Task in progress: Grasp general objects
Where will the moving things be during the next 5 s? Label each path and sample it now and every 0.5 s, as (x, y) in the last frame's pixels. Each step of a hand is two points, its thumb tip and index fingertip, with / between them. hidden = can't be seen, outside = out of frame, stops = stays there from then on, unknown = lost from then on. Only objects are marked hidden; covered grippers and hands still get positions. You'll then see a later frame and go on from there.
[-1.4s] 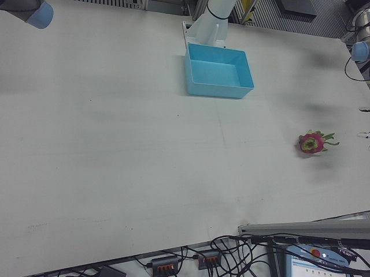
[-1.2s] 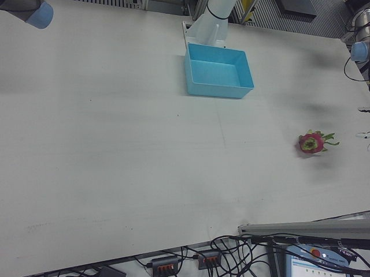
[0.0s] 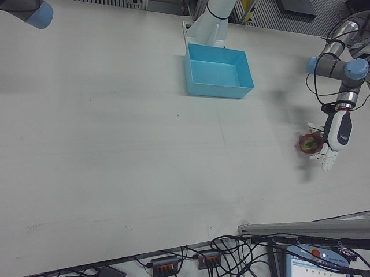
pink dragon fruit: (313, 143) (313, 143) (311, 142) (309, 142) (309, 141) (309, 140) (299, 132) (286, 123) (248, 93) (237, 77) (228, 62)
right robot hand: (308, 124)/(310, 158) (307, 127)/(309, 160) (303, 126)/(306, 157) (299, 125)/(303, 152) (300, 125)/(303, 150) (302, 124)/(303, 149) (297, 118)/(292, 139) (291, 111)/(278, 126) (258, 81)/(238, 89) (247, 65)/(227, 70) (237, 51)/(218, 51)

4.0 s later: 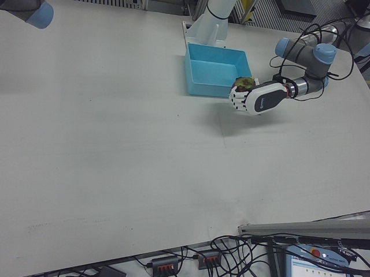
pink dragon fruit: (246, 92) (237, 76) (228, 61) (218, 54) (207, 59) (201, 61) stops
right robot hand: (256, 79)/(236, 87) (246, 65)/(227, 69) (236, 50)/(218, 50) (231, 40)/(209, 39) (234, 35)/(201, 38) (257, 51)/(230, 61) (299, 89)/(294, 107) (349, 127)/(352, 151) outside outside outside

